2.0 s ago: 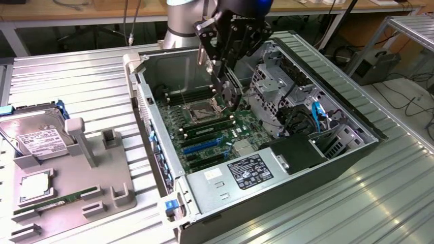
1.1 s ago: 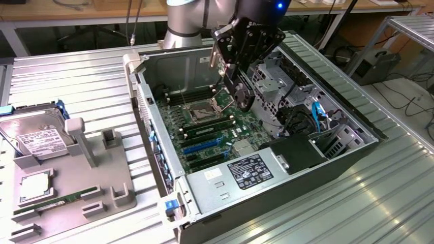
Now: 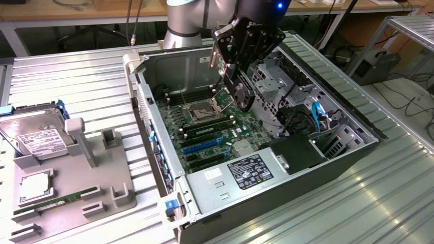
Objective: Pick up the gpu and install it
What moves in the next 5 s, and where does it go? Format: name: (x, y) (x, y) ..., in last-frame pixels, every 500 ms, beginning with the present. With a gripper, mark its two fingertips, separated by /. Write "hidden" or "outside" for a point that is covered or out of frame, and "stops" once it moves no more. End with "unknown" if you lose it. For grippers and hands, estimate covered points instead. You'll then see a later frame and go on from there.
graphics card with black fan: (234, 80) (233, 80) (233, 79) (231, 79) (230, 79) (228, 80) (227, 80) stops

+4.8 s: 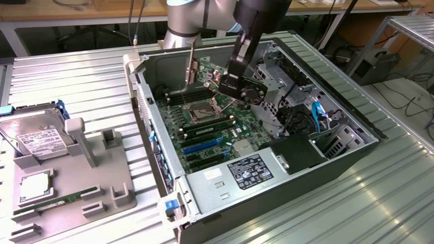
graphics card with black fan: (225, 82) (224, 84) (224, 87) (223, 89) (222, 92) (221, 95) (220, 98) (219, 102) (217, 106) (216, 111) (212, 114)
black robot gripper: (231, 83)/(235, 77) (233, 84)/(236, 79) (235, 86)/(236, 80) (235, 89)/(236, 82) (236, 91)/(235, 85) (236, 94)/(235, 88) (236, 97)/(235, 91) (236, 101)/(234, 95) (234, 104)/(232, 99) (233, 108)/(230, 103) (229, 112)/(226, 106)

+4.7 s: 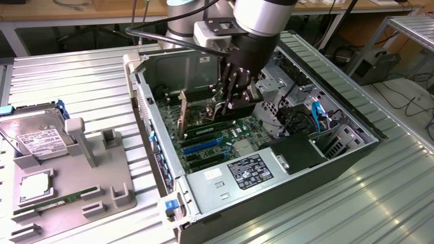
graphics card with black fan: (215, 113) (211, 116) (206, 119) (203, 122) (201, 125) (199, 129) (198, 132) (198, 134) (197, 136) stops
black robot gripper: (232, 110)/(229, 104) (227, 113)/(224, 108) (222, 117)/(219, 111) (218, 120)/(216, 114) (217, 123)/(214, 117) (214, 127)/(212, 122) (213, 130)/(211, 124) (213, 132)/(210, 126) (213, 134)/(210, 128) stops

